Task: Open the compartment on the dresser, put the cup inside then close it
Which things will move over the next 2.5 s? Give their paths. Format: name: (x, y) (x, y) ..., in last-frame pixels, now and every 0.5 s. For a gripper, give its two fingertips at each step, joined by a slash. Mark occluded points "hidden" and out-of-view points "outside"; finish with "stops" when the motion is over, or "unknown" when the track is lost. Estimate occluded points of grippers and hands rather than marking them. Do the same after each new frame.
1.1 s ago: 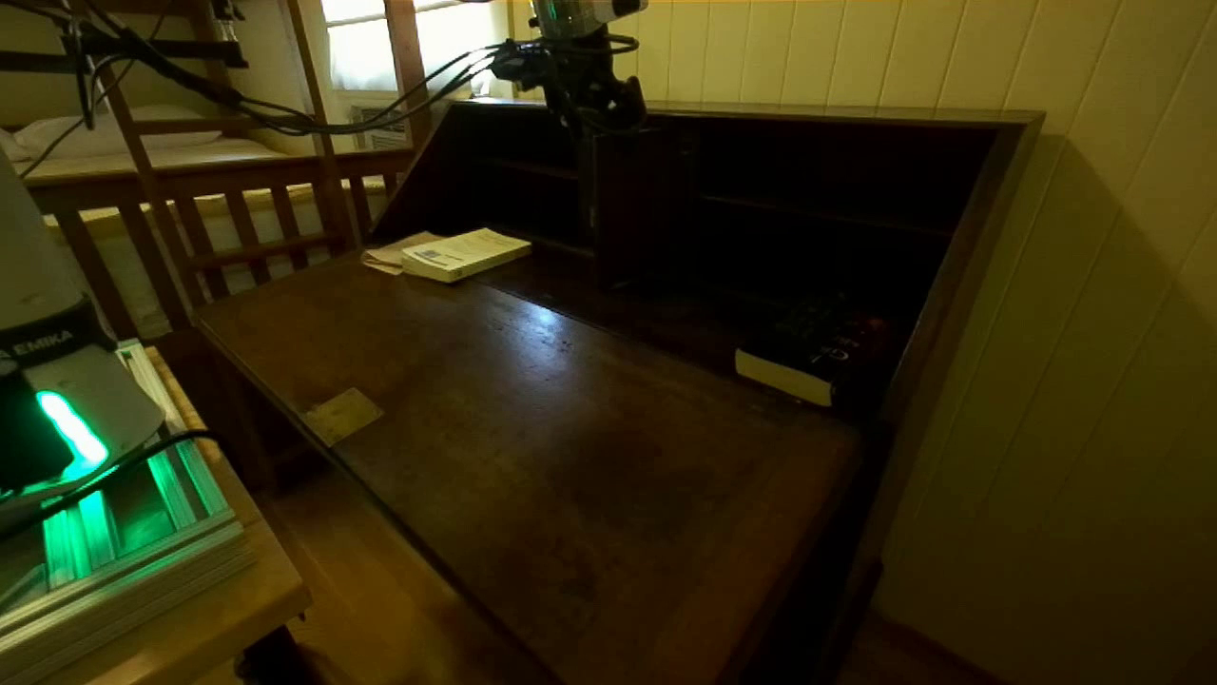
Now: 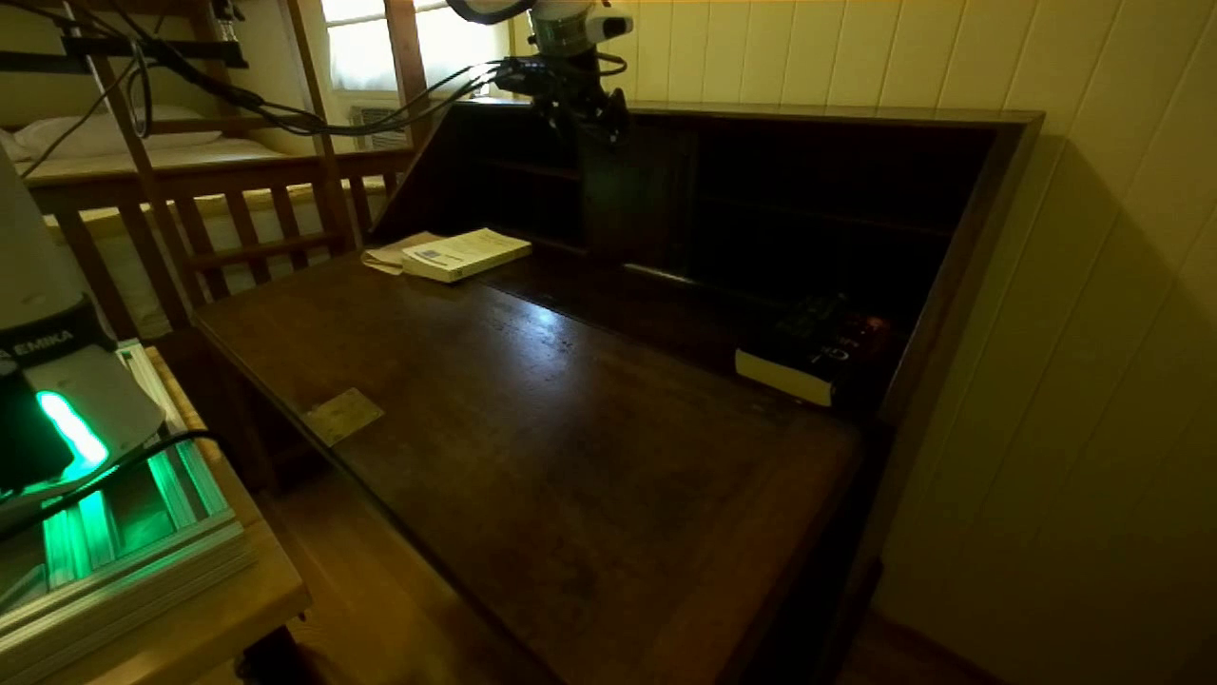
gripper: (611, 152)/(567, 141) (609, 147)/(567, 136) (599, 138)/(560, 126) (578, 136)/(541, 125) (549, 130)/(513, 118) (533, 129)/(498, 118)

